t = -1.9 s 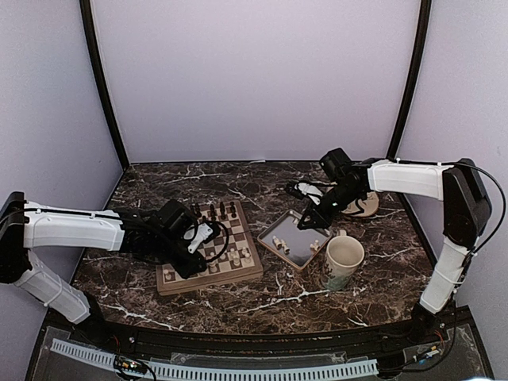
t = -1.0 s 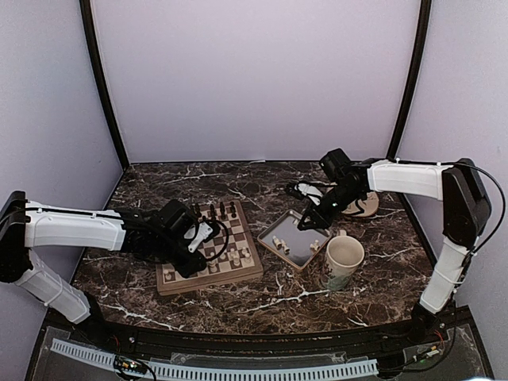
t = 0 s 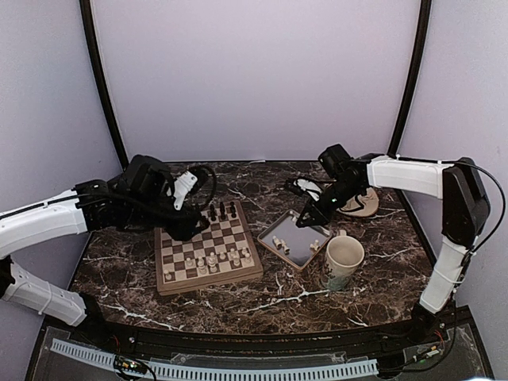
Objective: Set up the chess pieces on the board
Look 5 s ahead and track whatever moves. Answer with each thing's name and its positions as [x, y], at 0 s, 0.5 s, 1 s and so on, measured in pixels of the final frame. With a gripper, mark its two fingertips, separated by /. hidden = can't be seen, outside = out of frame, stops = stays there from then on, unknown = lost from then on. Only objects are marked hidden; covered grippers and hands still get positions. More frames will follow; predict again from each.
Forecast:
white chess pawn: [294, 218] [282, 200] [264, 195] [257, 201] hidden hidden [262, 202] [263, 188] [263, 185] [262, 182] [258, 180]
robot's left gripper: [194, 214]/[207, 224] [212, 195]/[224, 197] [241, 204]/[249, 201] [251, 204]/[256, 198] [254, 205]/[258, 201] [256, 205]/[258, 203] [257, 197]/[259, 196] [255, 184]/[256, 182] [255, 182]/[256, 180] [258, 182]/[259, 180] [251, 189]/[256, 183]
robot's right gripper: [298, 224]/[299, 222] [285, 203]/[286, 201] [267, 201]/[268, 199] [261, 207]/[262, 205] [259, 208]/[260, 206] [261, 208]/[263, 204] [277, 186]/[280, 191] [269, 179]/[268, 189] [266, 179]/[265, 188] [264, 182]/[263, 188] [262, 185]/[262, 188]

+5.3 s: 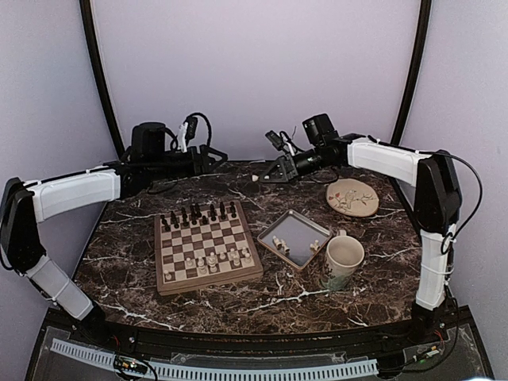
white chess pawn: [256, 178] hidden hidden hidden hidden hidden [217, 266] stops
robot's left gripper: [215, 162]/[227, 159] [165, 168]/[179, 165] [159, 164]/[173, 161] [160, 165]/[175, 163] [163, 166]/[177, 163] [164, 166]/[177, 163] [165, 166]/[178, 163] [165, 167]/[178, 164] [180, 192]/[192, 195] [202, 246]/[213, 258] [206, 251]/[214, 260]
robot's right gripper: [260, 181]/[261, 181] [242, 223]/[243, 219] [228, 255]/[228, 250] [229, 264]/[228, 260] [229, 266]/[229, 261] [229, 268]/[228, 262] [230, 269]/[229, 260] [227, 269]/[226, 260] [246, 249]/[246, 239] [279, 239]/[280, 231] [276, 235]/[278, 227]

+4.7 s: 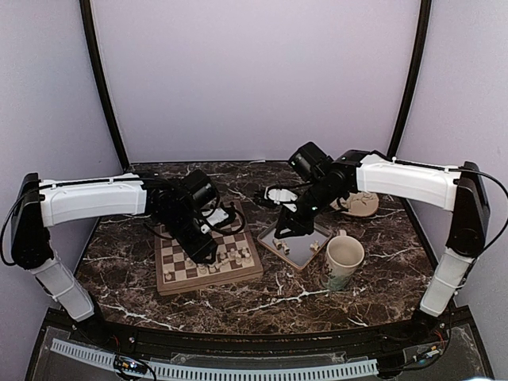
white chess pawn: [217, 266] [217, 266] [217, 266] [219, 255] [221, 248] [225, 241] [224, 251] [218, 265] [213, 269] stops
tall white chess piece: [212, 266] [212, 266] [212, 266] [220, 253] [231, 264] [243, 285] [245, 288] [242, 283] stops
robot's left gripper: [203, 250]/[213, 262] [207, 253]/[214, 261] [210, 260]/[215, 265] [214, 253]/[217, 257] [218, 231]/[221, 235] [221, 228]/[223, 232] [220, 243]/[222, 247] [216, 259]/[218, 263] [212, 261]/[214, 265] stops
robot's right gripper: [277, 237]/[278, 229] [277, 234]/[279, 226] [277, 234]/[279, 226] [280, 226]/[282, 219] [258, 207]/[261, 205] [250, 222]/[252, 224] [262, 214]/[264, 214] [270, 209]/[273, 207] stops

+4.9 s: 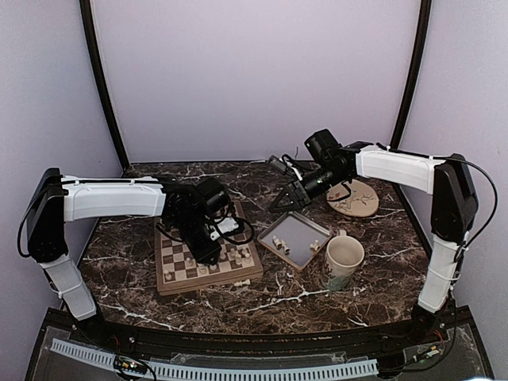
tall white chess piece: [242, 283] [242, 283] [242, 283] [242, 283] [242, 283] [242, 283] [241, 284] [240, 284] [241, 267] [243, 250] [247, 234]
robot's left gripper: [212, 258]/[215, 263] [212, 257]/[217, 264] [211, 260]/[216, 267] [206, 232]/[216, 244] [189, 207]/[204, 216] [185, 209]/[200, 215] [186, 215]/[201, 222] [187, 216]/[202, 223] [187, 217]/[202, 224] [201, 224]/[213, 224] [234, 234]/[242, 231]
robot's right gripper: [271, 211]/[274, 208] [272, 213]/[275, 210] [274, 213]/[277, 209] [282, 202]/[285, 195] [260, 280]/[258, 269] [254, 292]/[252, 281] [250, 290]/[248, 279] [249, 292]/[247, 281] [247, 291]/[246, 285] [251, 251]/[251, 246] [252, 241]/[253, 237]

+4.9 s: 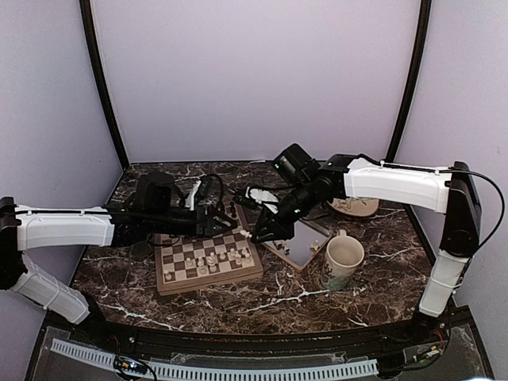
tall white chess piece: [247, 234] [247, 234] [247, 234] [241, 245] hidden hidden hidden hidden hidden [225, 263] [225, 263]
robot's left gripper: [227, 228]/[236, 225] [245, 237]/[250, 235] [248, 235]/[250, 234] [238, 239]/[241, 241] [216, 262]/[219, 266] [224, 262]/[227, 266] [225, 263]/[228, 267] [225, 260]/[228, 265] [224, 259]/[229, 266] [227, 249]/[235, 259] [239, 214]/[250, 224]
robot's right gripper: [253, 241]/[254, 236] [252, 241]/[253, 237] [252, 242]/[253, 236] [298, 236]/[301, 228] [302, 229]/[304, 222] [302, 229]/[304, 222] [302, 230]/[304, 222] [302, 230]/[304, 223] [302, 231]/[304, 224] [302, 226]/[305, 219] [306, 223]/[310, 217]

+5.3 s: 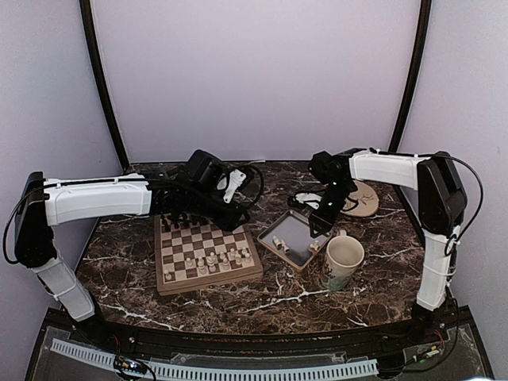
white chess pawn: [316, 244] [316, 244] [313, 240] [294, 224] [261, 220] [238, 238] [236, 240] [236, 240] [236, 240] hidden [217, 243]
robot's left gripper: [237, 211]/[248, 219] [236, 219]/[247, 227] [237, 219]/[248, 227] [229, 216]/[240, 222] [187, 193]/[200, 195] [181, 199]/[194, 202] [191, 209]/[203, 212] [227, 225]/[237, 230] [231, 233]/[239, 238] [233, 238]/[238, 242] [218, 238]/[221, 240]
robot's right gripper: [313, 237]/[316, 230] [313, 243]/[316, 238] [315, 242]/[316, 240] [298, 218]/[299, 217] [256, 215]/[257, 212] [239, 237]/[240, 234] [240, 232]/[243, 225] [302, 207]/[306, 201] stops

